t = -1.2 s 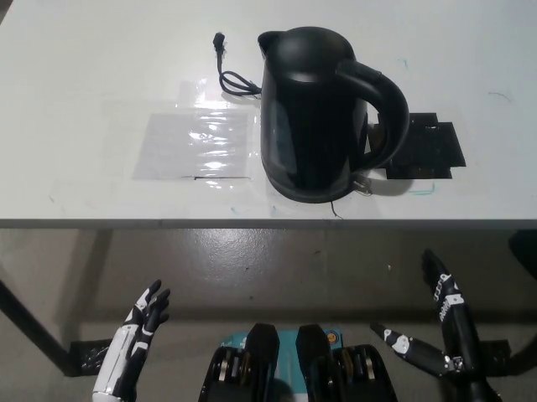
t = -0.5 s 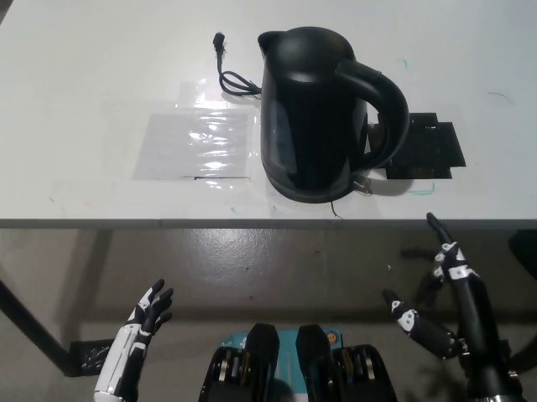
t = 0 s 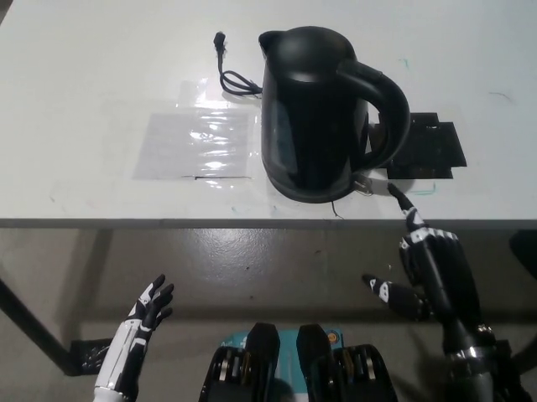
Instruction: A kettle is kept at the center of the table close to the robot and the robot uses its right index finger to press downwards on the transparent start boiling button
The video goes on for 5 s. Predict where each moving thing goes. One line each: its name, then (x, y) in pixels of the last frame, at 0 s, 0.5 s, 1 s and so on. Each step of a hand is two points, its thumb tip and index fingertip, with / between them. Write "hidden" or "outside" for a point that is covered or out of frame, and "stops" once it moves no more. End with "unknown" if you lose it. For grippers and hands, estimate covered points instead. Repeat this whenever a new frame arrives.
right robot hand: (365, 277)/(391, 186) (367, 276)/(377, 188) (368, 275)/(373, 189) (365, 271)/(370, 186) (364, 266)/(369, 181) (363, 261)/(367, 177) stops

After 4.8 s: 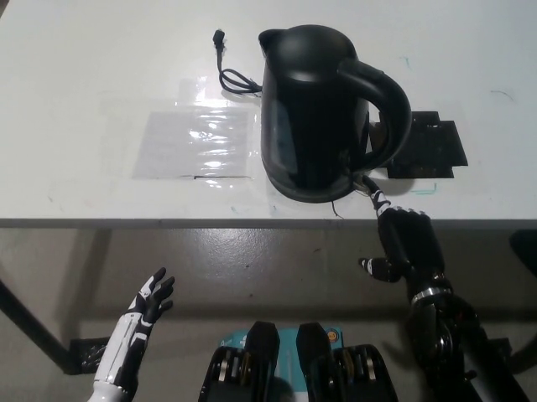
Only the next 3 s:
right robot hand: (361, 261)/(364, 178) (362, 260)/(365, 177) (359, 252)/(365, 173) (381, 284)/(404, 189) (409, 327)/(447, 229) (410, 342)/(465, 265) (401, 337)/(459, 263)

